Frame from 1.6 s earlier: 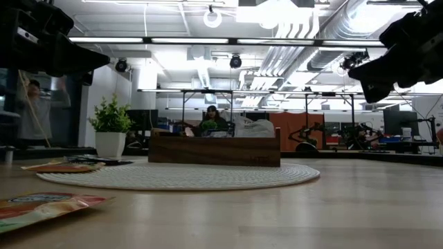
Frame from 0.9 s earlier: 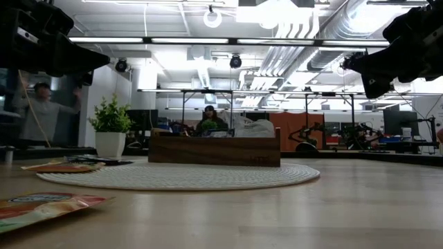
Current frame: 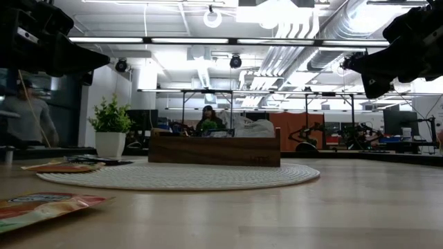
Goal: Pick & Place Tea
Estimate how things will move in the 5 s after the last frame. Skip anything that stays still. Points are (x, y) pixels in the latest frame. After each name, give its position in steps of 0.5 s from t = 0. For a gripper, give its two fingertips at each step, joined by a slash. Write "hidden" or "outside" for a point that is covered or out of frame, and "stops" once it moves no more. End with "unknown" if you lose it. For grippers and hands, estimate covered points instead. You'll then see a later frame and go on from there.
robot's left gripper: (107, 61)/(107, 61) (105, 58)/(105, 58) (102, 53)/(102, 53) (98, 40)/(97, 40) (94, 69)/(94, 69) (90, 95)/(90, 95) (93, 107)/(93, 107) (77, 112)/(77, 112) (59, 133)/(59, 133) (64, 126)/(88, 110) (81, 137)/(109, 121)

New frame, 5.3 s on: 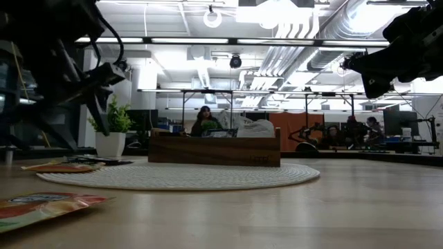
dark green tea packet: (111, 162) (112, 162) (116, 161) (118, 161) (124, 161) (130, 161) (132, 161) (132, 161) (138, 161) (140, 158) (142, 157)
dark green tea packet: (89, 159) (91, 159) (93, 160) (94, 161) (98, 162) (102, 162) (103, 163) (104, 163) (109, 163) (112, 163) (117, 163)
robot's left gripper: (78, 149)/(108, 135) (77, 158)/(109, 144) (83, 156)/(113, 141) (88, 156)/(119, 140) (97, 159)/(128, 142) (106, 152)/(135, 134) (104, 156)/(134, 138) (108, 155)/(138, 137) (116, 158)/(146, 139) (118, 156)/(147, 138) (128, 162)/(148, 149)

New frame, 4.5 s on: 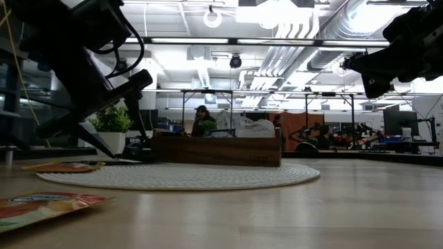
dark green tea packet: (140, 158) (142, 157) (145, 157) (147, 157) (153, 156) (152, 142) (130, 111) (150, 83) (188, 83) (207, 103) (217, 115)
dark green tea packet: (112, 163) (117, 163) (121, 163) stops
robot's left gripper: (118, 156)/(147, 138) (128, 162)/(148, 149) (130, 163)/(150, 149) (134, 159)/(144, 153) (140, 155)/(140, 155) (145, 130)/(145, 130) (132, 92)/(132, 92) (150, 61)/(150, 61) (194, 62)/(194, 62) (208, 92)/(208, 92) (224, 93)/(224, 93)

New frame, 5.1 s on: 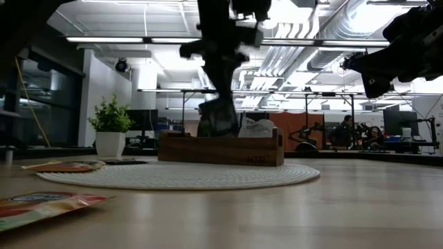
dark green tea packet: (219, 117) (216, 120) (213, 124) (213, 132) (216, 136) stops
robot's left gripper: (224, 99)/(224, 99) (220, 111)/(220, 111) (213, 110)/(213, 110) (218, 122)/(218, 122) (224, 120)/(222, 121) (229, 112)/(219, 119) (224, 85)/(224, 87) (189, 85)/(192, 82) (128, 122)/(133, 118) (100, 146)/(110, 143) (107, 145)/(118, 142)

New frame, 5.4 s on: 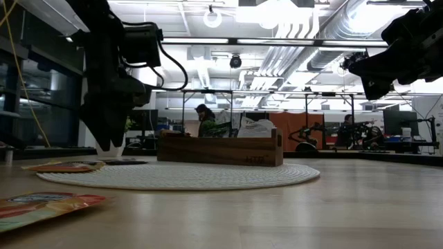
dark green tea packet: (216, 137) (217, 137) (220, 137) (224, 138) (224, 138) (224, 138) (224, 138) (224, 138) (226, 138) (227, 138) (231, 138)
dark green tea packet: (123, 163) (124, 163) (127, 163) (131, 163) (131, 163) (131, 163) (131, 163) (131, 163) (135, 163) stops
wooden tea box: (220, 149) (220, 149) (222, 149) (224, 149) (224, 149) (224, 149) (224, 149) (224, 149) (226, 149) (228, 149) (232, 149)
round white woven placemat: (179, 175) (179, 175) (185, 175) (192, 176) (192, 176) (192, 176) (192, 176) (192, 176) (197, 176) (199, 176) (206, 176)
orange drink packet: (63, 167) (64, 167) (70, 168) (76, 168) (76, 168) (76, 168) (76, 168) (76, 168) (81, 168) (83, 168) (91, 168)
robot's left gripper: (108, 150)/(119, 147) (105, 156)/(117, 153) (105, 163)/(118, 159) (106, 162)/(119, 156) (112, 156)/(125, 151) (110, 158)/(124, 152) (111, 158)/(125, 152) (111, 158)/(125, 152) (109, 169)/(123, 164) (111, 168)/(120, 167) (117, 168)/(117, 168)

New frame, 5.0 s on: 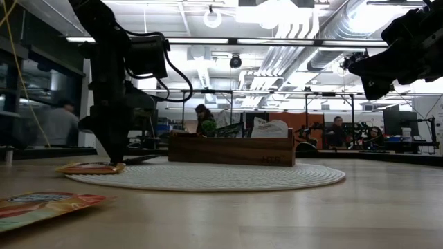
dark green tea packet: (137, 160) (133, 161) (134, 149) (153, 109) (178, 87) (207, 85) (215, 98) (222, 111) (230, 116) (229, 120) (218, 122)
robot's left gripper: (117, 168)/(117, 168) (115, 159)/(115, 159) (119, 136)/(119, 136) (143, 87)/(143, 87) (163, 73)/(163, 73) (197, 68)/(197, 68) (205, 83)/(205, 83) (211, 96)/(211, 96) (219, 105)/(219, 105) (209, 115)/(209, 115) (203, 116)/(203, 116)

